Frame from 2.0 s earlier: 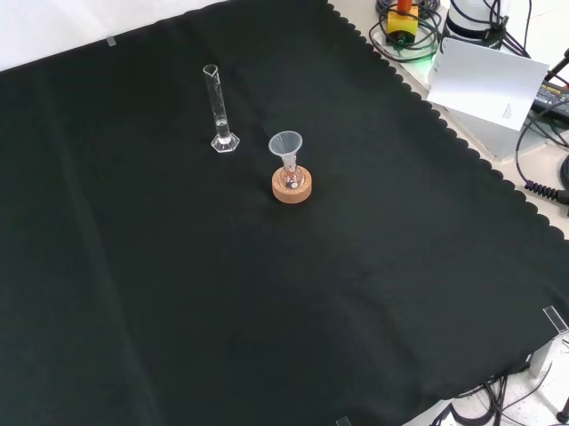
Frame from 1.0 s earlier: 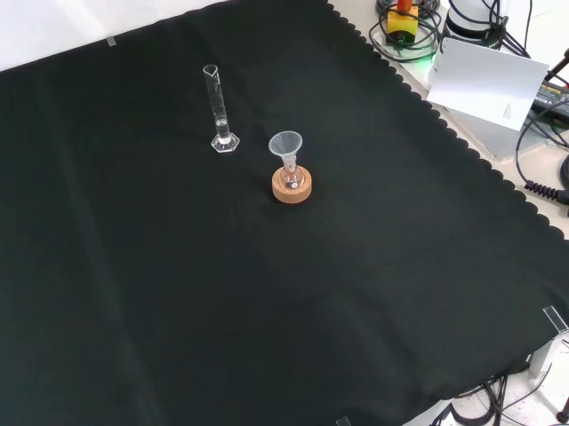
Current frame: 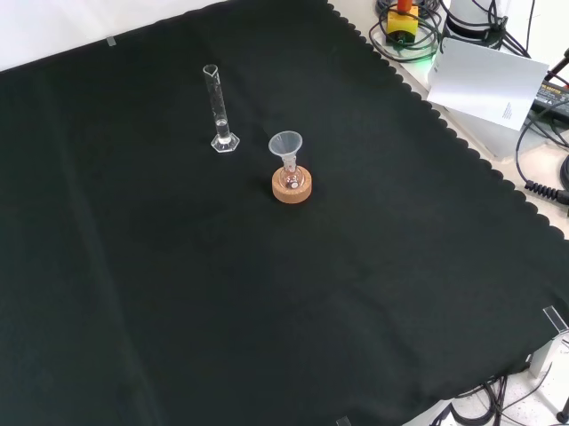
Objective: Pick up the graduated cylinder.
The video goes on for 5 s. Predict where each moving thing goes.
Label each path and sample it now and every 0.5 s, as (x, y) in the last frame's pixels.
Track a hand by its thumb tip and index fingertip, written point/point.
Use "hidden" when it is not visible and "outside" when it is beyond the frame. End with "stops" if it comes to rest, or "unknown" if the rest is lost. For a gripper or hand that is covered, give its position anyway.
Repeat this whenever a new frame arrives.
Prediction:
white and black robot hand: outside (236, 4)/(189, 0) (236, 33)/(181, 21) (244, 55)/(186, 41) (239, 47)/(179, 30) (240, 52)/(183, 39) (242, 62)/(190, 54) (244, 69)/(195, 66) (241, 78)/(194, 77) (237, 88)/(194, 91) (237, 94)/(195, 100)

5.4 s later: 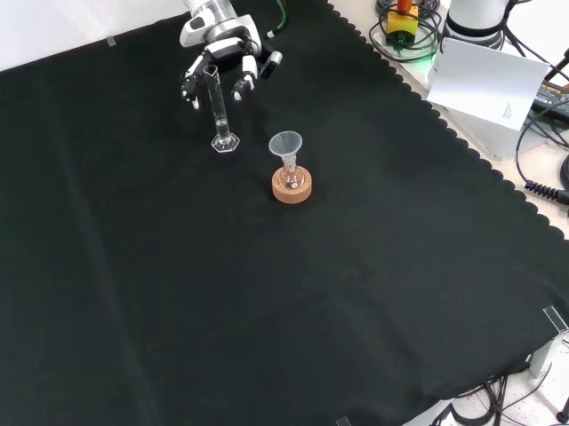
white and black robot hand: (237, 99)/(196, 107) (238, 103)/(200, 112) (238, 106)/(202, 116) (237, 108)/(203, 119) (235, 110)/(204, 121) (234, 112)/(205, 123) (234, 112)/(206, 122) (232, 109)/(208, 121) (229, 106)/(210, 120) (229, 107)/(209, 121) (230, 109)/(203, 121)

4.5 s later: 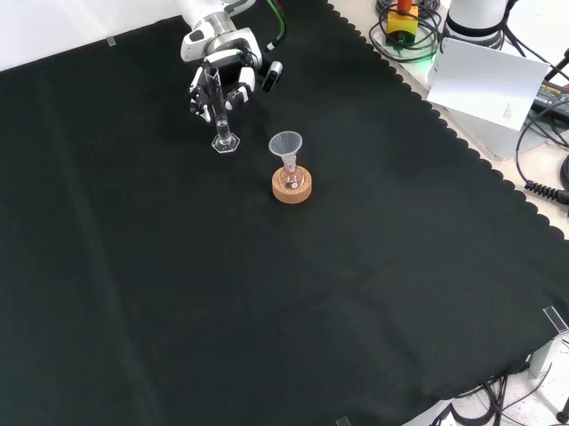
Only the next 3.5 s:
glass graduated cylinder: (220, 111) (219, 112) (219, 112) (219, 112) (219, 109) (219, 104) (222, 101) (224, 97)
white and black robot hand: (229, 107)/(209, 121) (230, 109)/(203, 121) (229, 111)/(205, 122) (228, 112)/(207, 124) (228, 111)/(209, 122) (229, 109)/(210, 118) (231, 108)/(213, 114) (233, 104)/(214, 108)

